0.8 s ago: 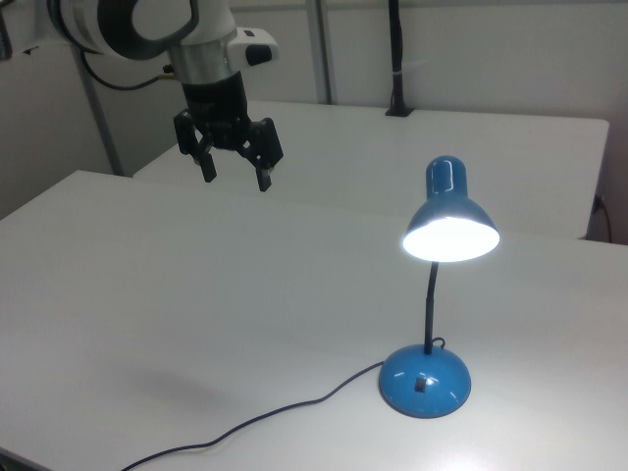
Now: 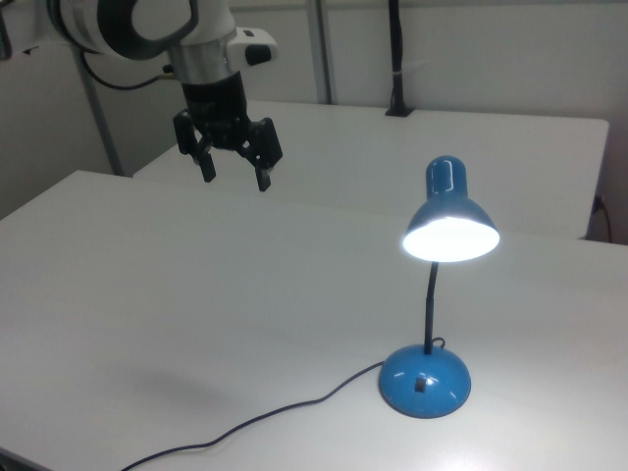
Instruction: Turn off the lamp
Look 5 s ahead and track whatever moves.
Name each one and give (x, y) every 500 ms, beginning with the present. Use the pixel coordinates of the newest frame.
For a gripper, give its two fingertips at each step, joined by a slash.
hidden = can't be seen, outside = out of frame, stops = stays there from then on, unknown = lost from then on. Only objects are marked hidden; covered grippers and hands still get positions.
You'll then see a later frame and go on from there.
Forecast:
gripper: (263, 186)/(213, 178) (268, 191)/(213, 187) (314, 254)/(253, 255) (348, 353)/(339, 352) (378, 389)/(377, 389) (395, 384)/(395, 384) (412, 387)/(412, 386) (428, 393)/(428, 392) (430, 393)/(429, 393) (431, 387)/(430, 386) (428, 387)/(427, 387)

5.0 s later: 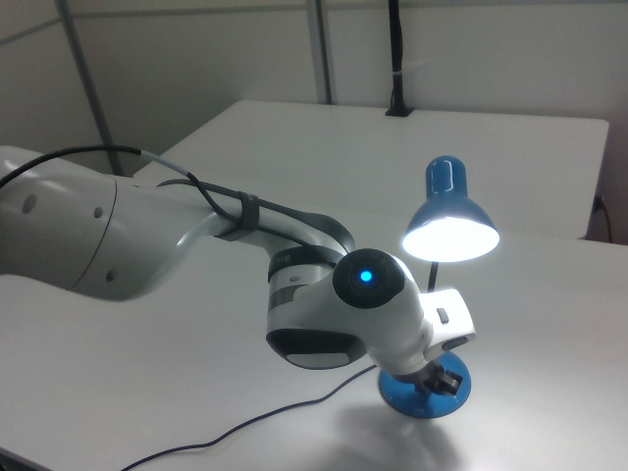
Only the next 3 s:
gripper: (428, 387)/(427, 387) (427, 388)/(426, 388) (424, 396)/(423, 396) (393, 418)/(393, 418) (326, 330)/(325, 330) (247, 195)/(238, 190) (250, 177)/(205, 164)

